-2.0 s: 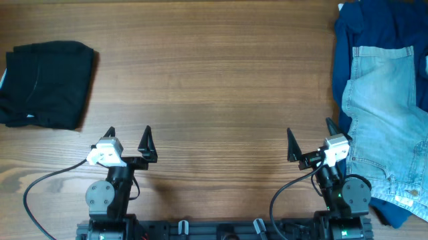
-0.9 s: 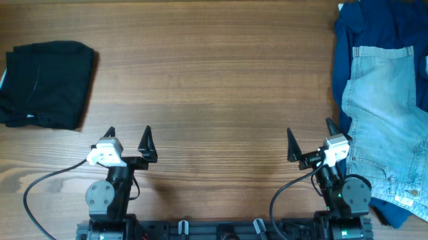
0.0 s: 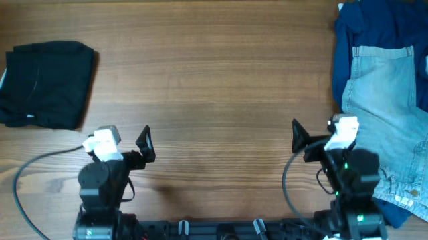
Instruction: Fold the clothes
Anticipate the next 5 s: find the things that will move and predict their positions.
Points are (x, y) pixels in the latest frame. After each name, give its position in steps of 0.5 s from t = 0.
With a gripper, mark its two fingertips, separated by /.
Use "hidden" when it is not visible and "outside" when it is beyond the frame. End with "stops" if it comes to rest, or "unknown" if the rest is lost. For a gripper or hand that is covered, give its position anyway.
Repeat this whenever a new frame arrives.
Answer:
light blue denim shorts: (389, 133) (389, 133) (389, 133) (385, 132) (372, 130) (342, 126) (291, 112) (286, 111) (286, 111) (276, 105) (249, 103)
dark blue shirt: (381, 93) (381, 93) (381, 93) (379, 95) (372, 98) (362, 100) stops
robot's left gripper: (114, 132)/(147, 128) (116, 132)/(149, 125) (116, 132)/(149, 125) (116, 132)/(149, 125) (116, 132)/(149, 125) (116, 132)/(149, 125) (117, 132)/(149, 125) (140, 122)/(166, 113) (195, 120)/(213, 114) (182, 105)/(182, 105) (135, 123)/(148, 99)
robot's right gripper: (295, 121)/(329, 118) (318, 111)/(351, 124) (351, 124)/(366, 137) (354, 126)/(360, 131) (329, 101)/(330, 101) (293, 82)/(293, 82) (204, 83)/(210, 81) (269, 83)/(302, 89) (278, 91)/(311, 100) (282, 95)/(316, 104) (300, 102)/(329, 113)

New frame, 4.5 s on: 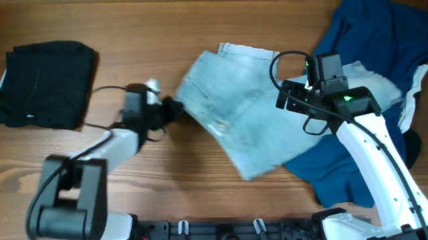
light blue denim shorts: (276, 105) (249, 103) (223, 100) (207, 99) (207, 99) (207, 99) (207, 99) (210, 97) (215, 96) (228, 95) (238, 95)
dark blue shirt: (363, 101) (362, 101) (362, 100) (369, 99) (379, 107) stops
robot's left gripper: (182, 105)/(182, 105) (135, 123)/(148, 99) (160, 137)/(180, 123) (159, 142)/(181, 126) (156, 152)/(181, 134) (138, 160)/(161, 139) (143, 160)/(166, 139) (143, 161)/(166, 140) (143, 160)/(166, 139) (148, 157)/(170, 136) (167, 148)/(181, 136)
robot's right gripper: (282, 95)/(316, 104) (300, 102)/(329, 113) (294, 131)/(301, 134) (356, 146)/(367, 158) (328, 104)/(345, 117) (245, 56)/(272, 52) (212, 58)/(234, 55) (214, 51)/(222, 50) (282, 37)/(282, 37) (297, 61)/(330, 70) (299, 83)/(328, 102)

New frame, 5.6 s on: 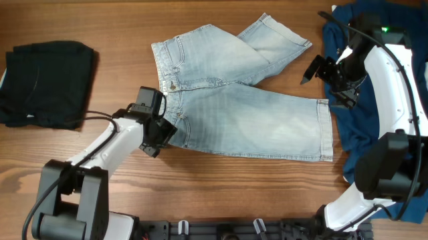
light blue denim shorts: (238, 95) (227, 103) (226, 106) (224, 109) (222, 106) (220, 102) (210, 104) (206, 103) (202, 103) (205, 102) (209, 102)
robot's left gripper: (160, 147)/(171, 133) (154, 145)/(154, 145) (154, 147)/(154, 147) (153, 155)/(153, 154) (154, 148)/(154, 148) (135, 142)/(135, 142) (132, 137)/(132, 137) (132, 132)/(132, 131) (120, 144)/(130, 124) (124, 136)/(136, 119) (140, 133)/(153, 120)
robot's right gripper: (303, 83)/(330, 104) (304, 115)/(330, 139) (294, 156)/(309, 184) (307, 168)/(307, 169) (331, 117)/(332, 117) (339, 70)/(339, 70) (292, 53)/(293, 53) (264, 52)/(264, 52) (272, 67)/(299, 73) (250, 82)/(272, 86) (283, 90)/(294, 96)

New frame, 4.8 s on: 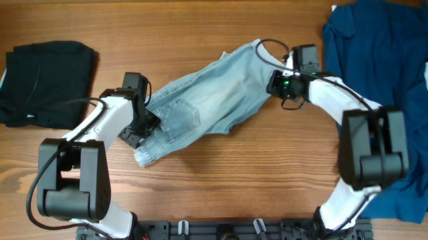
light blue denim shorts: (207, 101) (213, 104) (211, 104) (212, 104) (209, 102) (209, 102) (207, 105) (206, 107) (201, 109) (191, 111) (187, 112)
robot's left gripper: (138, 143)/(151, 128) (136, 134)/(149, 121) (136, 135)/(149, 121) (136, 135)/(149, 121) (135, 135)/(149, 121) (135, 135)/(149, 122) (132, 140)/(148, 124) (128, 154)/(147, 131) (138, 147)/(139, 146) (121, 98)/(122, 97) (132, 99)/(134, 98)
robot's right gripper: (271, 87)/(272, 87) (307, 107)/(318, 113) (281, 83)/(291, 89) (296, 97)/(308, 104) (277, 88)/(290, 93) (275, 95)/(282, 98) (287, 59)/(299, 61) (271, 78)/(284, 78) (264, 81)/(274, 80) (185, 131)/(187, 129) (219, 97)/(226, 95)

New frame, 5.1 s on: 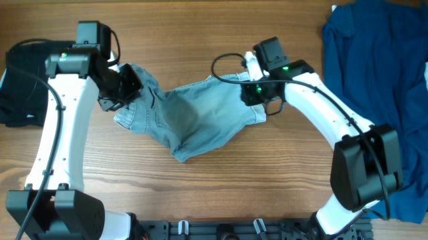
light blue denim shorts: (189, 112) (206, 110) (214, 109) (215, 109) (217, 110) (217, 112) (218, 110) (236, 109) (237, 110) (223, 120) (236, 128)
robot's left gripper: (136, 97)/(138, 96) (180, 90)/(182, 89) (217, 87)/(221, 86) (176, 81)/(198, 71) (167, 91)/(191, 79) (168, 88)/(192, 76) (167, 89)/(191, 78) (164, 100)/(189, 88) (164, 98)/(189, 87) (155, 98)/(180, 85) (174, 90)/(204, 80)
robot's right gripper: (241, 96)/(248, 95) (251, 110)/(258, 109) (252, 110)/(258, 109) (266, 79)/(281, 78) (259, 121)/(271, 123) (249, 122)/(274, 134) (239, 115)/(248, 121) (264, 80)/(267, 80) (234, 94)/(236, 93) (237, 106)/(241, 106) (288, 120)/(306, 126)

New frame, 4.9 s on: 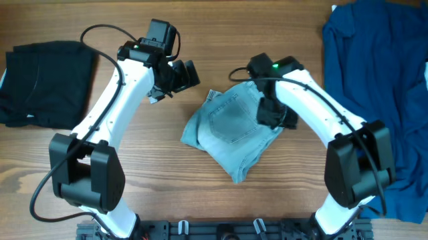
light blue denim shorts: (235, 128) (237, 126) (220, 128) (211, 132) (216, 136) (220, 141) (222, 143) (222, 143) (215, 141) (216, 146) (217, 148)
robot's left gripper: (167, 94)/(197, 82) (209, 89)/(234, 89) (217, 113)/(217, 113) (176, 157)/(177, 157) (156, 165)/(185, 156) (192, 132)/(210, 123) (164, 108)/(185, 97) (193, 113)/(198, 111) (190, 102)/(191, 102) (181, 118)/(199, 112) (186, 125)/(186, 125)
robot's right gripper: (272, 124)/(291, 127) (278, 112)/(301, 119) (275, 111)/(298, 119) (275, 111)/(298, 118) (274, 111)/(299, 118) (267, 105)/(288, 108) (233, 125)/(238, 123) (228, 146)/(233, 144) (215, 146)/(221, 142) (217, 163)/(224, 160) (217, 163)/(225, 160)

